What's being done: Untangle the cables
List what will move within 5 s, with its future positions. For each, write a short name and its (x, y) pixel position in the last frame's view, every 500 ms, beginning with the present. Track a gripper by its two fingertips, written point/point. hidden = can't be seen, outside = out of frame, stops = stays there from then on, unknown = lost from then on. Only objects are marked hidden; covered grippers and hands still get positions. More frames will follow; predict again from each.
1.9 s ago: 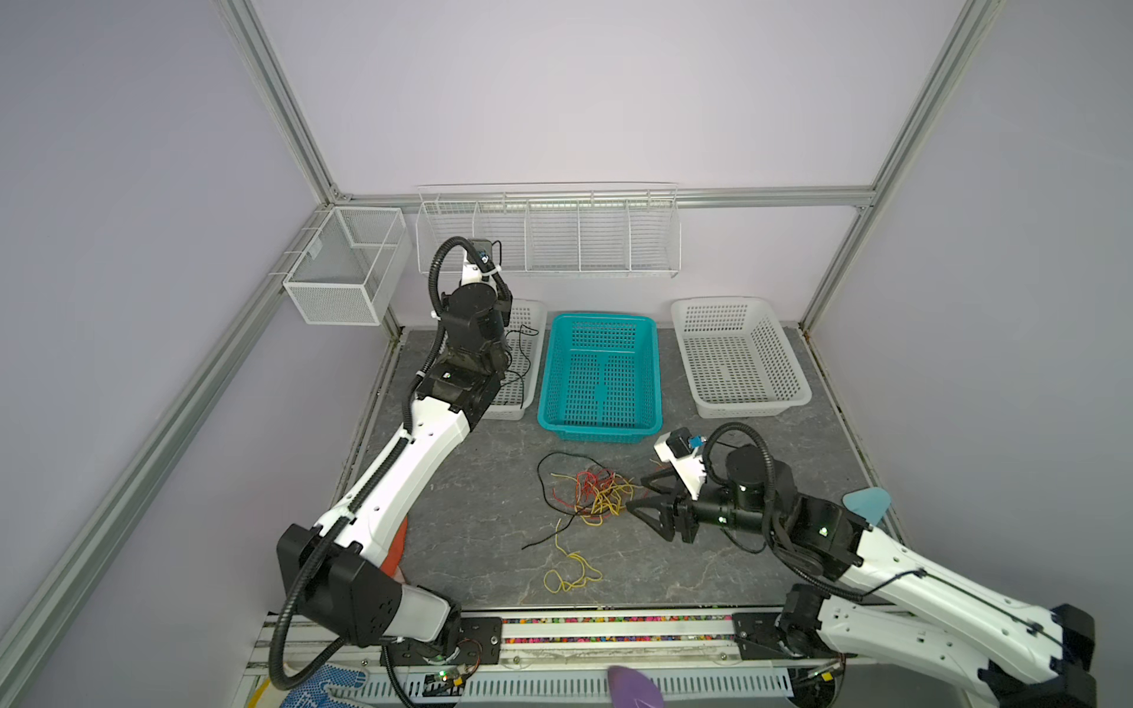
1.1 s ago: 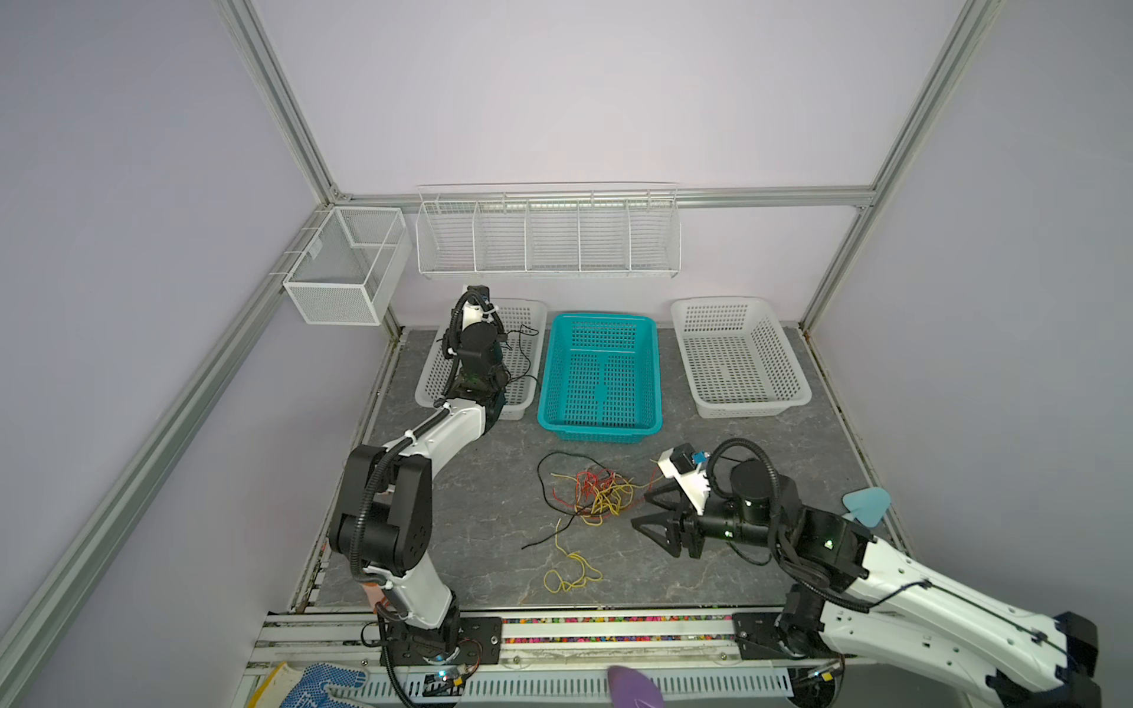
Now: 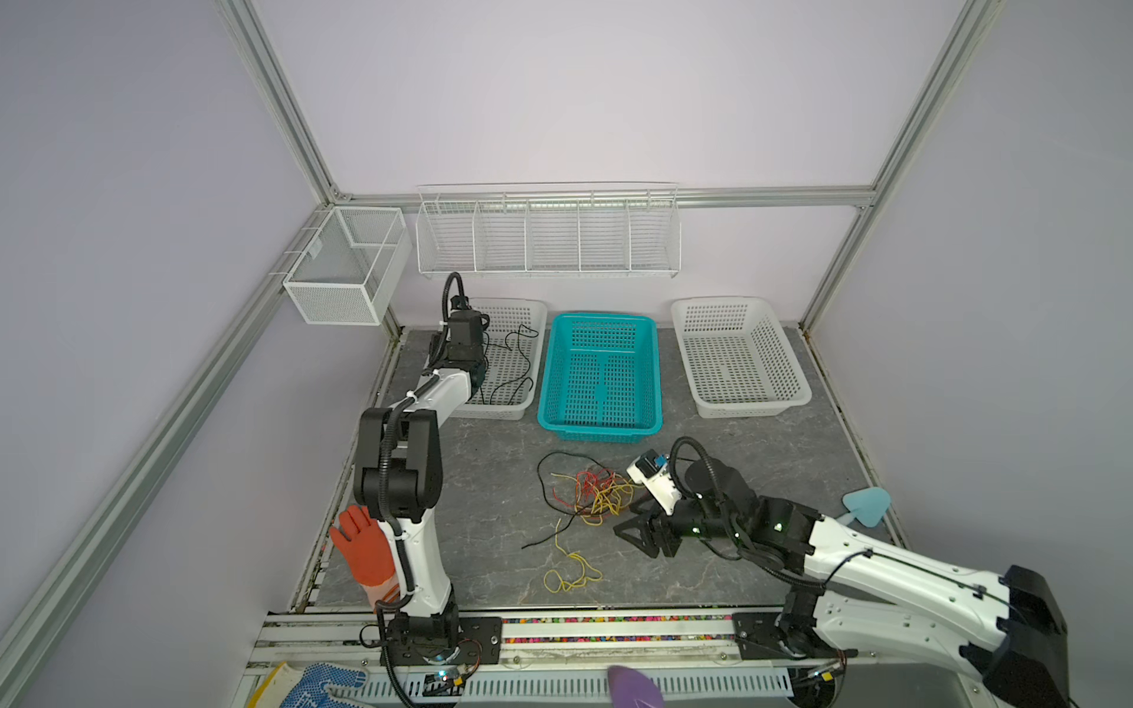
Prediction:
black cable: (566, 492) (566, 492) (566, 492) (566, 492) (566, 492) (566, 491) (583, 497) (621, 507) (607, 489) (613, 493) (637, 495)
long yellow cable: (602, 499) (602, 499) (602, 499) (602, 499) (602, 499) (603, 498) (615, 483) (630, 475) (643, 471) (644, 463) (650, 462)
red cable: (593, 481) (593, 481) (593, 481) (593, 481) (593, 481) (595, 483) (595, 464) (612, 442) (616, 425) (615, 412) (619, 406)
red cable: (598, 487) (598, 487) (598, 487) (598, 487) (598, 487) (600, 490) (619, 490) (656, 479) (660, 481) (662, 476) (666, 473)
red cable: (591, 489) (591, 489) (591, 489) (591, 489) (591, 489) (593, 493) (610, 493) (639, 479) (651, 485) (651, 481) (657, 477)
robot's left gripper: (437, 337)/(450, 338) (429, 340)/(465, 337) (443, 345)/(489, 331) (460, 435)/(502, 411) (477, 474)/(519, 451) (484, 490)/(524, 465) (501, 488)/(536, 462) (544, 474)/(570, 452) (569, 489)/(592, 474) (594, 492)/(612, 482) (612, 491)/(621, 485)
robot's right gripper: (615, 531)/(629, 509) (609, 525)/(626, 505) (607, 522)/(627, 504) (587, 500)/(606, 487) (580, 479)/(588, 474) (581, 481)/(582, 480) (593, 454)/(594, 453) (609, 435)/(609, 433) (615, 413)/(616, 412) (617, 398)/(618, 397) (619, 397)/(621, 396)

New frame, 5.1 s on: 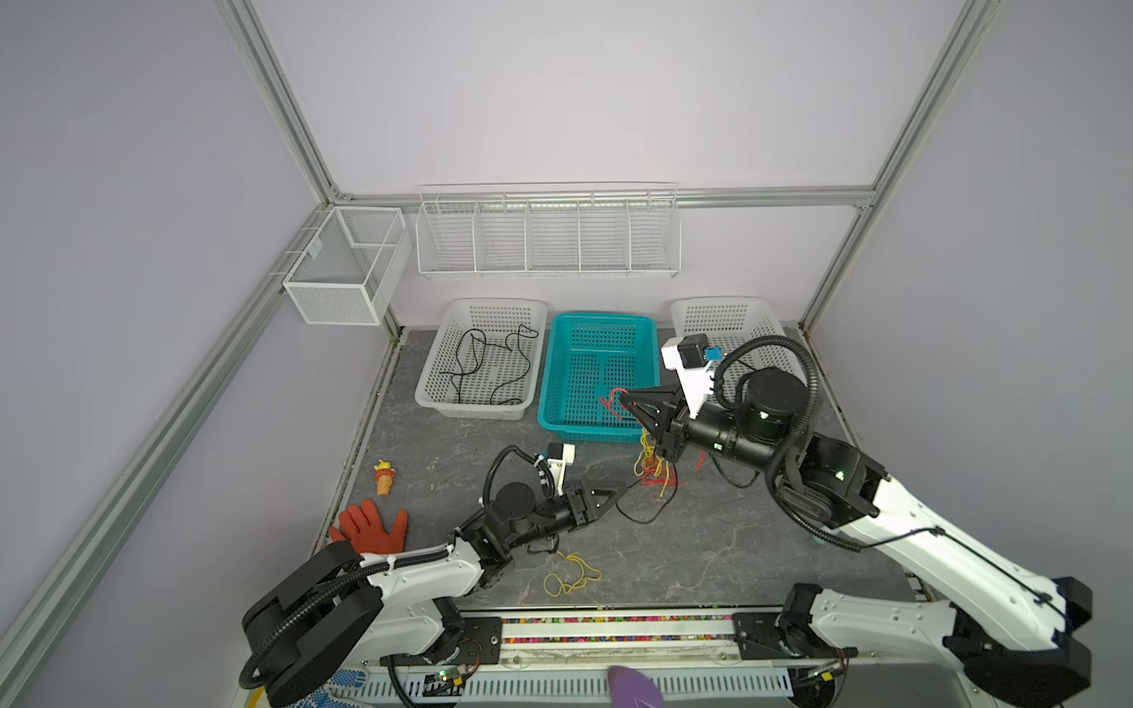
black cable: (643, 496) (639, 496) (641, 494) (637, 489) (595, 461) (538, 409) (501, 349) (485, 340) (483, 324) (477, 377) (475, 381)
long yellow cable: (651, 462) (651, 460) (655, 462) (653, 471) (643, 494) (663, 495) (659, 503) (651, 497) (641, 503) stops
red cable: (620, 405) (621, 400) (626, 402) (637, 416) (666, 450) (673, 474) (657, 471) (651, 487) (641, 496) stops
red cable: (667, 473) (667, 471) (669, 473) (666, 481) (651, 495) (677, 510) (671, 519) (664, 520) (655, 533) (651, 535) (646, 531)
red cable: (659, 476) (657, 474) (658, 476) (655, 484) (641, 500) (665, 505) (655, 510) (650, 510) (637, 520) stops
robot's left gripper: (616, 496)/(625, 489) (615, 509)/(629, 500) (625, 512)/(633, 505) (629, 503)/(630, 502) (573, 463)/(575, 463) (528, 423)/(530, 423) (494, 356)/(496, 356) (472, 314)/(474, 313) (478, 316)/(480, 316) (487, 353)/(491, 353) (479, 360)/(504, 355)
robot's right gripper: (621, 397)/(622, 396) (625, 393)/(626, 391) (624, 392)/(626, 391) (639, 409)/(640, 407) (667, 436)/(668, 435) (672, 458)/(673, 458) (658, 458)/(659, 458) (651, 470)/(652, 470) (642, 488)/(643, 488) stops

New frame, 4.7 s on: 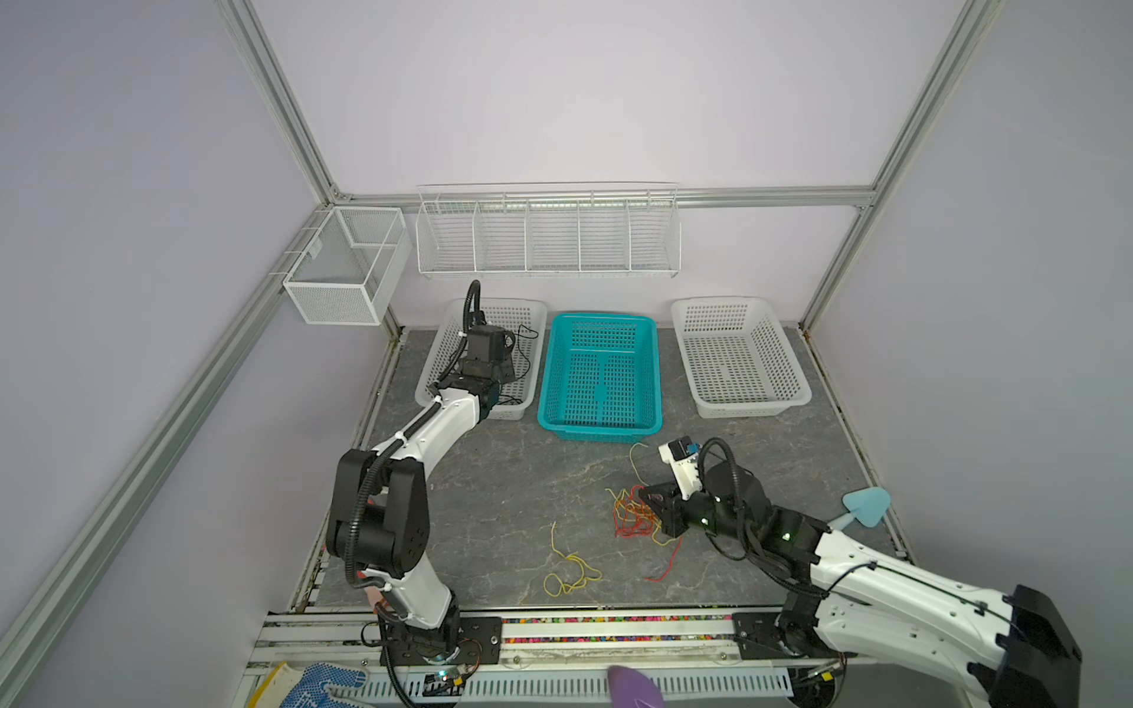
long yellow cable: (635, 503) (634, 503) (632, 504) (630, 504) (645, 510) (659, 515) stops
red cable: (637, 497) (631, 489) (626, 480) (620, 471) (624, 461) (628, 452) (631, 435) (633, 407) (615, 391) (588, 389) (588, 386)
red cable: (650, 535) (643, 529) (637, 523) (630, 517) (644, 525) (657, 533) (666, 538) stops
robot's left gripper: (487, 359)/(494, 357) (474, 361)/(505, 352) (520, 447)/(547, 432) (576, 479)/(598, 471) (613, 488)/(629, 484) (630, 493)/(641, 488) (620, 480)/(638, 479) (574, 479)/(602, 479) (529, 488)/(561, 486) (520, 498)/(552, 494) (515, 503)/(547, 498)
robot's right gripper: (639, 493)/(640, 493) (638, 489)/(639, 488) (636, 467)/(637, 466) (623, 462)/(624, 462) (618, 454)/(619, 454) (623, 452)/(623, 451) (656, 424)/(657, 423) (651, 391)/(652, 391) (609, 368)/(610, 368) (584, 371)/(589, 371) (595, 385)/(610, 383)

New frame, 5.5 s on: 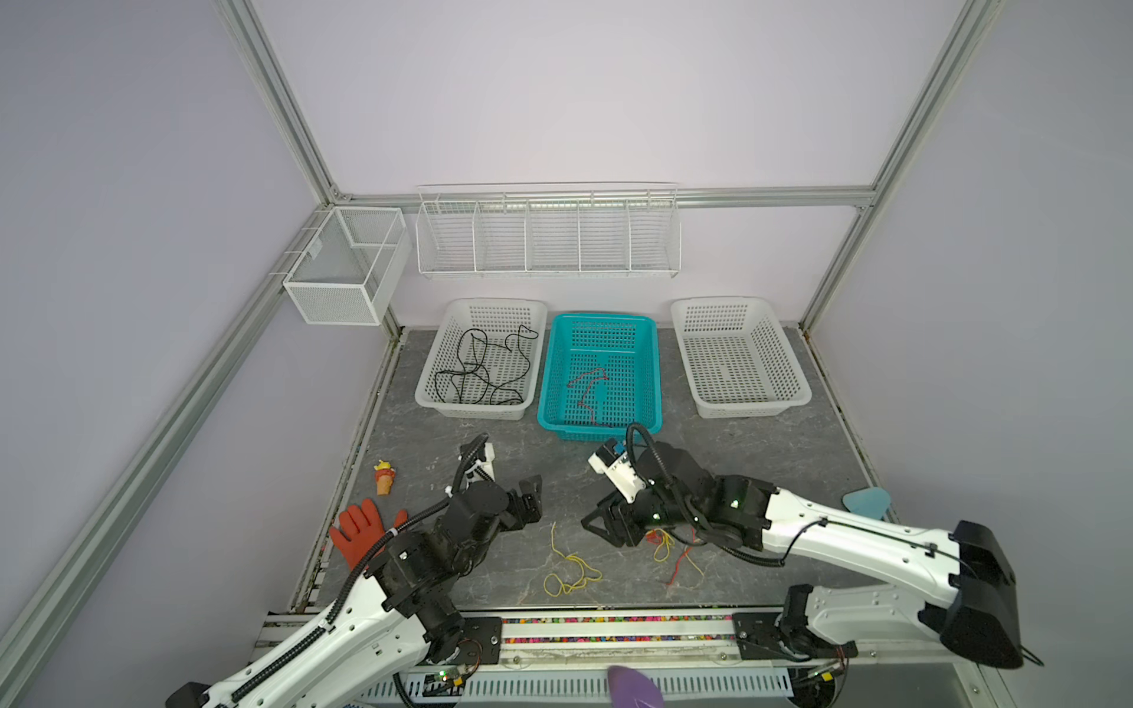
short yellow cable: (568, 566) (568, 566) (566, 569) hidden hidden (628, 467) (706, 388) (731, 368) (730, 375) stops
robot's left gripper: (492, 486)/(539, 480) (444, 460)/(498, 447) (421, 460)/(479, 447) (422, 458)/(480, 447) (423, 456)/(481, 446) (427, 455)/(485, 447) (430, 456)/(488, 449) (431, 455)/(488, 449) (432, 457)/(489, 450) (436, 456)/(493, 451) (451, 457)/(507, 457)
robot's right gripper: (583, 524)/(598, 508) (555, 593)/(569, 571) (546, 591)/(555, 578) (551, 589)/(558, 580) (558, 567)/(559, 565) (624, 459)/(625, 458) (698, 379)/(700, 380) (721, 348)/(725, 351) (711, 344)/(720, 350) (669, 418)/(685, 422) (641, 510)/(659, 504)

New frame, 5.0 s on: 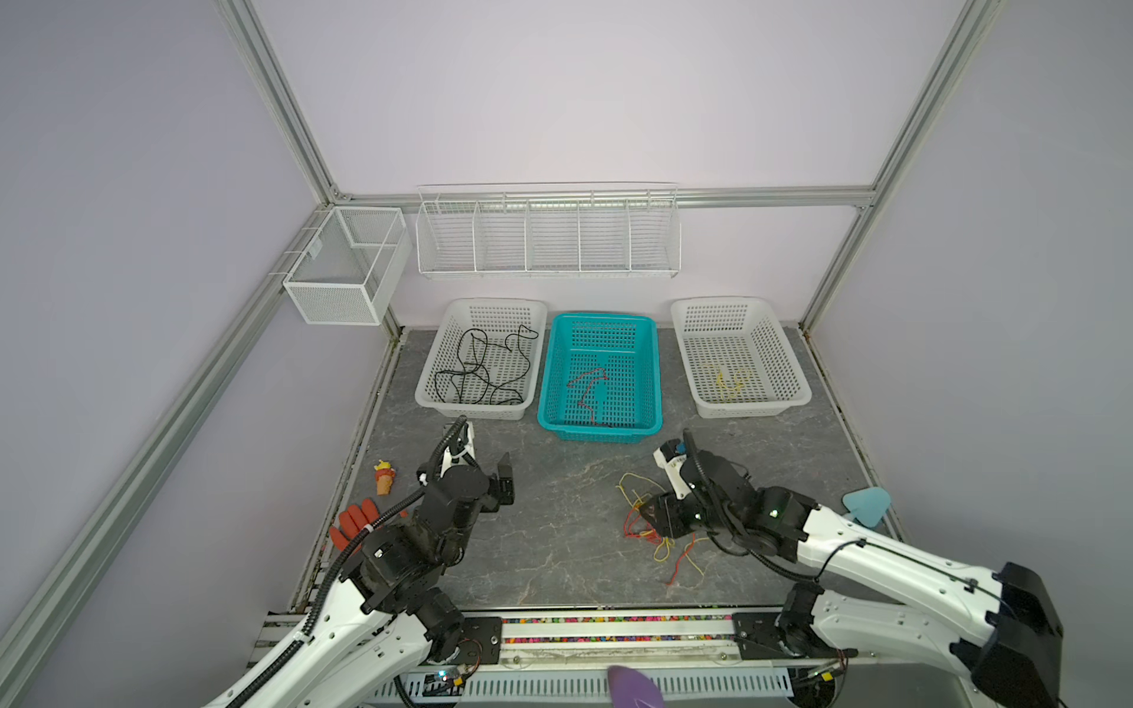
long yellow cable: (667, 517) (664, 517) (639, 529) (624, 525) (609, 520) (607, 518) (608, 518) (598, 526) (596, 531) (595, 519) (579, 503)
red cable: (666, 538) (664, 538) (632, 540) (614, 521) (596, 502) (590, 493) (594, 490) (593, 492) (599, 491) (635, 482) (693, 488)
red cable: (646, 524) (646, 524) (625, 519) (614, 511) (603, 503) (600, 500) (602, 500) (600, 505) (603, 508) (604, 513) (574, 510)
robot's left gripper: (451, 457)/(507, 457) (458, 458)/(512, 459) (465, 458)/(519, 461) (510, 480)/(553, 477) (551, 505)/(574, 501) (572, 509)/(590, 509) (565, 506)/(582, 506) (565, 500)/(580, 499) (571, 501)/(578, 500) (563, 501)/(564, 501) (533, 491)/(535, 490)
robot's right gripper: (641, 510)/(659, 504) (644, 530)/(653, 526) (632, 522)/(633, 521) (611, 496)/(612, 495) (607, 488)/(608, 487) (607, 481)/(607, 480) (609, 484)/(610, 483) (605, 492)/(606, 491) (610, 490)/(611, 489) (649, 474)/(650, 473) (713, 478)/(714, 478)

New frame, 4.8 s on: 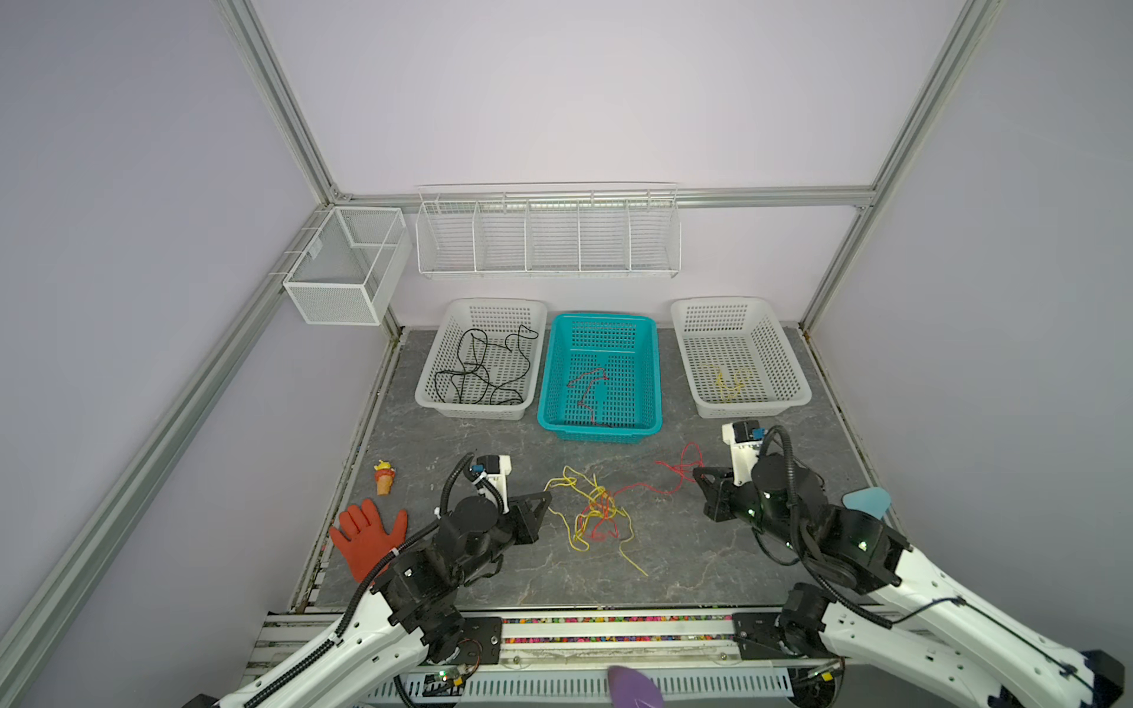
long yellow cable: (591, 508) (571, 498) stops
red cable: (666, 476) (697, 497) (673, 502) (649, 492) (627, 471) (621, 416) (614, 386) (602, 387) stops
red cable: (602, 519) (562, 510) (570, 521) (579, 528) (588, 529) stops
robot's left gripper: (547, 496)/(549, 496) (520, 490)/(522, 489) (529, 493)/(531, 492) (535, 491)/(557, 484) (520, 478)/(554, 472) (478, 442)/(531, 442) (459, 452)/(513, 451) (454, 450)/(509, 448) (456, 449)/(510, 448) stops
robot's right gripper: (695, 471)/(696, 471) (724, 485)/(725, 485) (684, 496)/(685, 496) (661, 487)/(661, 486) (644, 451)/(645, 450) (636, 401)/(637, 401) (628, 360)/(630, 360) (608, 375)/(616, 375) (598, 405)/(615, 401) (598, 514)/(613, 503) (594, 540)/(605, 532)

